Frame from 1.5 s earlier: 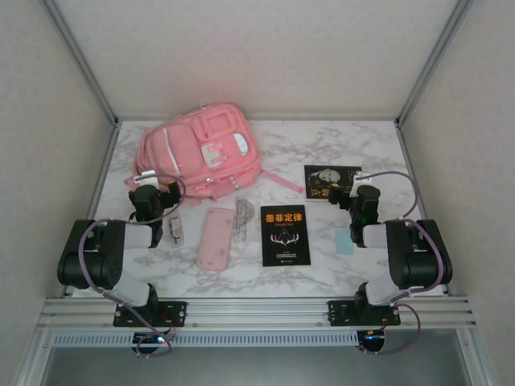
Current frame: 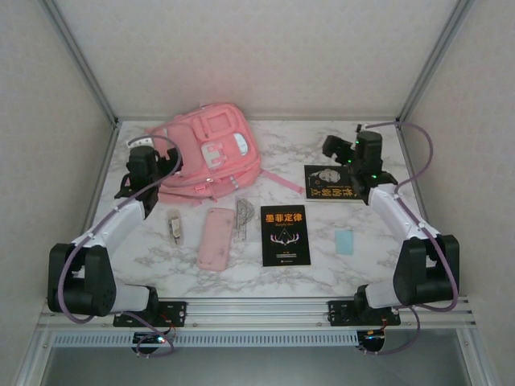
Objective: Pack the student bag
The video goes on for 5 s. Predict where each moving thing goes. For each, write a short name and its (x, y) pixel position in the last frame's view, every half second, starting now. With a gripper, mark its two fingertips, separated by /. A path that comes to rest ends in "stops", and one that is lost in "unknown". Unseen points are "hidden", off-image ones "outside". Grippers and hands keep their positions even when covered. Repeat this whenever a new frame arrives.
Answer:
pink backpack: (197, 153) (193, 152) (189, 150) (187, 149) (187, 148) (187, 148) (190, 147) (197, 148) (208, 147) (217, 148) (220, 149)
left gripper: (172, 150)/(179, 165) (182, 166)/(189, 178) (192, 182)/(198, 191) (199, 191)/(205, 198) (202, 187)/(207, 193) (204, 184)/(208, 189) (207, 181)/(210, 185) (210, 178)/(213, 182) (224, 174)/(228, 179) (241, 178)/(244, 182) (243, 182)/(245, 186)
right gripper: (327, 138)/(323, 152) (291, 153)/(290, 162) (256, 167)/(257, 173) (234, 174)/(236, 177) (234, 168)/(236, 172) (234, 163)/(236, 167) (238, 159)/(240, 164) (248, 160)/(250, 164) (268, 146)/(274, 163) (264, 158)/(268, 179) (260, 172)/(262, 179)

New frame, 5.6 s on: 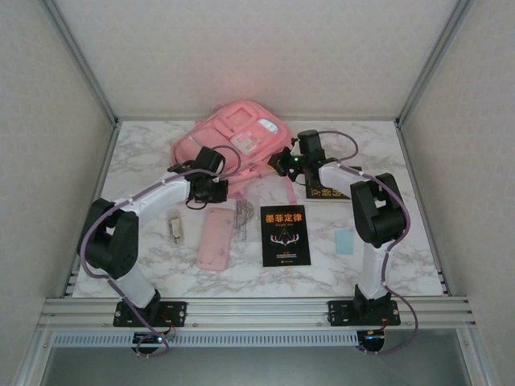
pink backpack: (230, 148) (240, 147) (241, 149) (238, 150) (245, 150) (256, 145) (258, 146) (261, 148) (262, 150) (261, 150) (256, 150)
left gripper: (222, 184)/(225, 188) (243, 175)/(246, 179) (249, 182)/(251, 186) (229, 189)/(232, 192) (203, 184)/(206, 187) (237, 186)/(240, 189) (252, 188)/(254, 191) (266, 189)/(269, 192) (270, 190)/(272, 193) (236, 185)/(238, 188) (217, 168)/(218, 171)
right gripper: (268, 164)/(270, 168) (279, 153)/(286, 163) (270, 168)/(277, 180) (255, 178)/(258, 182) (262, 176)/(264, 179) (283, 150)/(286, 154) (287, 162)/(289, 165) (290, 173)/(293, 177) (293, 183)/(295, 186) (293, 180)/(295, 184) (291, 171)/(294, 175)

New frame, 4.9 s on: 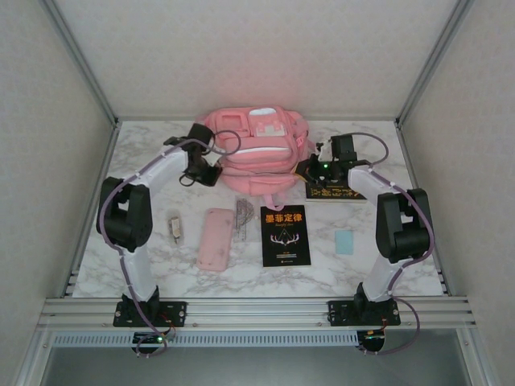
black book with antler cover: (285, 236) (285, 236) (285, 236) (285, 236) (285, 236) (284, 236) (284, 235) (283, 234) (287, 229) (288, 211) (284, 205)
left gripper: (220, 170)/(220, 174) (208, 159)/(209, 162) (211, 159)/(213, 166) (229, 171)/(231, 185) (248, 192)/(246, 204) (267, 214)/(262, 223) (282, 231)/(274, 238) (284, 230)/(274, 238) (279, 221)/(273, 230) (272, 201)/(268, 216) (277, 199)/(270, 208)
right gripper: (291, 172)/(294, 175) (291, 169)/(293, 173) (288, 169)/(294, 175) (285, 172)/(299, 184) (292, 191)/(301, 202) (299, 209)/(304, 220) (304, 225)/(306, 234) (302, 226)/(304, 235) (305, 217)/(308, 227) (303, 202)/(311, 209) (298, 199)/(308, 207)

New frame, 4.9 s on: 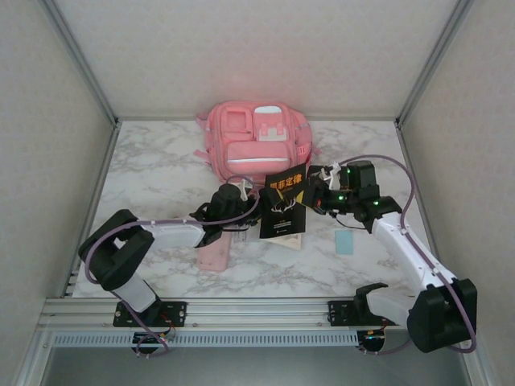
black book with antler cover: (284, 205) (286, 205) (275, 182) (255, 150) (252, 150) (254, 154) (299, 153) (333, 158) (343, 166) (343, 166) (347, 168)
left gripper: (278, 199)/(270, 209) (274, 199)/(270, 205) (262, 178)/(260, 182) (247, 147)/(244, 151) (246, 149)/(242, 153) (244, 149)/(242, 154) (258, 147)/(255, 159) (274, 157)/(270, 168) (279, 177)/(272, 186) (274, 176)/(270, 180) (268, 168)/(264, 171)
right gripper: (298, 199)/(307, 207) (299, 198)/(310, 209) (294, 190)/(307, 204) (272, 171)/(283, 192) (254, 163)/(257, 187) (255, 166)/(258, 178) (301, 170)/(304, 177) (335, 179)/(338, 183) (344, 188)/(348, 192) (346, 188)/(349, 192) (349, 191)/(352, 195)

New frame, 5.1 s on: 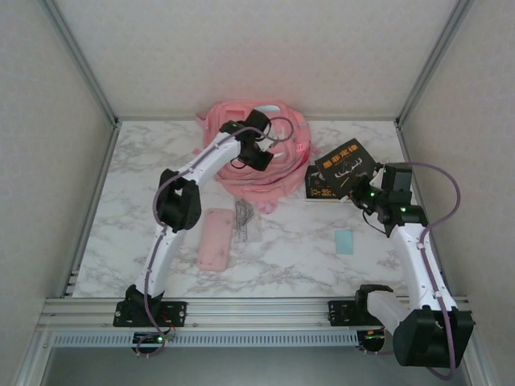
pink backpack: (257, 150) (257, 151) (257, 152) (257, 153) (257, 153) (256, 153) (251, 153) (244, 152) stops
black book with antler cover: (348, 168) (338, 166) (291, 156) (270, 151) (264, 149) (262, 148) (257, 149) (249, 149) hidden hidden hidden
left gripper: (266, 166)/(263, 169) (259, 142)/(257, 145) (261, 135)/(258, 138) (261, 132)/(259, 135) (261, 130)/(258, 133) (260, 134)/(257, 137) (251, 143)/(248, 146) (254, 148)/(252, 156) (288, 162)/(286, 174) (312, 184)/(308, 191) (312, 182)/(307, 189)
right gripper: (350, 192)/(353, 196) (344, 192)/(348, 196) (293, 173)/(296, 177) (269, 163)/(272, 168) (264, 160)/(267, 166) (274, 157)/(286, 172) (312, 164)/(322, 177) (342, 170)/(351, 180) (347, 172)/(366, 185) (342, 175)/(361, 187) (342, 174)/(355, 184)

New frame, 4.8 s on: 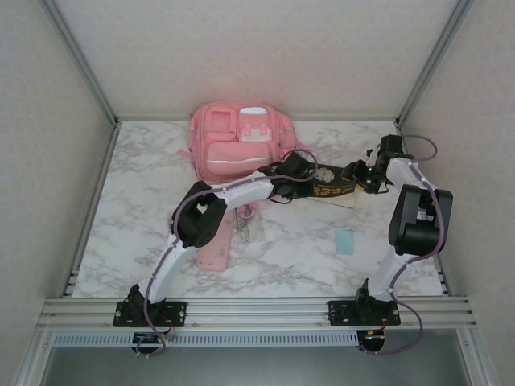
black book with portrait cover: (327, 183) (326, 183) (325, 183) (322, 183) (319, 183) (319, 181) (303, 184) (283, 187) (278, 187) (278, 187) (277, 192)
left gripper: (313, 187)/(310, 193) (310, 175)/(302, 183) (306, 164)/(294, 173) (305, 155)/(289, 164) (308, 165)/(302, 170) (308, 168)/(304, 173) (293, 169)/(288, 174) (275, 171)/(268, 177) (273, 172)/(266, 177) (275, 172)/(269, 177) (272, 184)/(266, 187)
right gripper: (343, 175)/(356, 186) (342, 172)/(352, 181) (341, 169)/(348, 175) (339, 166)/(343, 171) (334, 164)/(338, 169) (331, 163)/(335, 168) (317, 165)/(321, 169) (300, 167)/(304, 171) (297, 168)/(300, 172) stops

